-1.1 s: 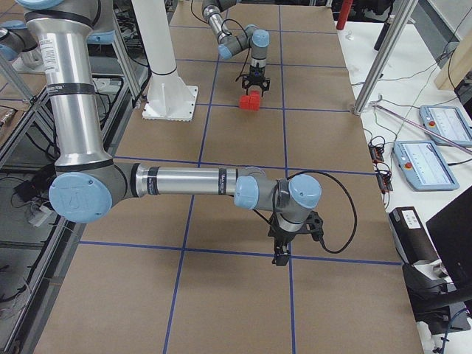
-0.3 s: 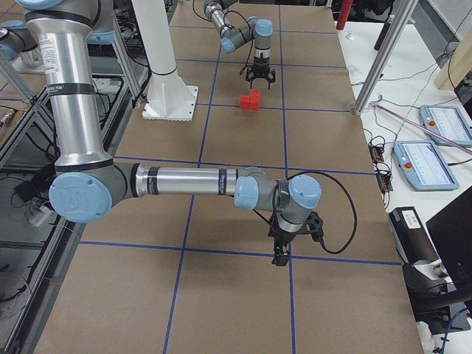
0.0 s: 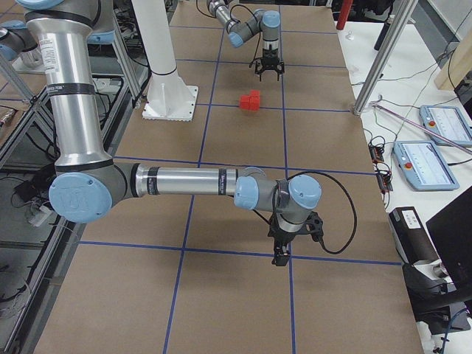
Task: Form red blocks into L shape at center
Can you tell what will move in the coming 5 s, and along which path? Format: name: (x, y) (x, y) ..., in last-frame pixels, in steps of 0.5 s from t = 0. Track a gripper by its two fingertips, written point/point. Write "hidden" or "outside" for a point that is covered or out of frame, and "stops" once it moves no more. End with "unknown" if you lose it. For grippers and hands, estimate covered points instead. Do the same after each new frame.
robot's left gripper: (276, 82)/(260, 83) (295, 54)/(280, 58) (286, 18)/(278, 25) outside/(270, 2) outside stops

